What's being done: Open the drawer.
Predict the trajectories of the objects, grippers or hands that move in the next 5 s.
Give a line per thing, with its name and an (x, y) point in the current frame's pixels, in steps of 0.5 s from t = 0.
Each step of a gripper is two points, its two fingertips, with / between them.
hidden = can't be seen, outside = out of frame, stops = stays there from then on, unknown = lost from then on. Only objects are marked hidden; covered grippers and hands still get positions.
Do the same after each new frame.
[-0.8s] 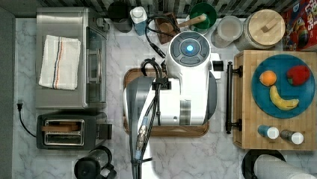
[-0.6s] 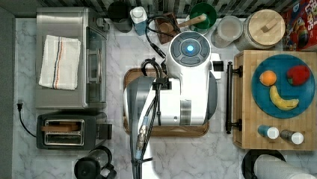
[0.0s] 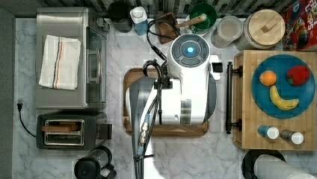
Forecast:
gripper: (194, 91)/(175, 76) (202, 90)/(179, 83) (213, 87)/(190, 86) (234, 89)/(211, 90) (250, 94)/(226, 93) (248, 88)/(225, 88) (245, 91)/(224, 91) (243, 95)/(222, 95) (240, 92)/(219, 92) (238, 92)/(218, 91) (236, 91)/(216, 89)

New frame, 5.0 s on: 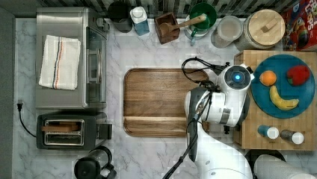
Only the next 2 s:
wooden drawer with black handle: (268, 99) (249, 99) (228, 98) (225, 98) (223, 98)
gripper: (236, 91)/(216, 89) (216, 89)/(196, 86) (192, 89)/(173, 88) (188, 90)/(169, 88) (188, 91)/(169, 89)

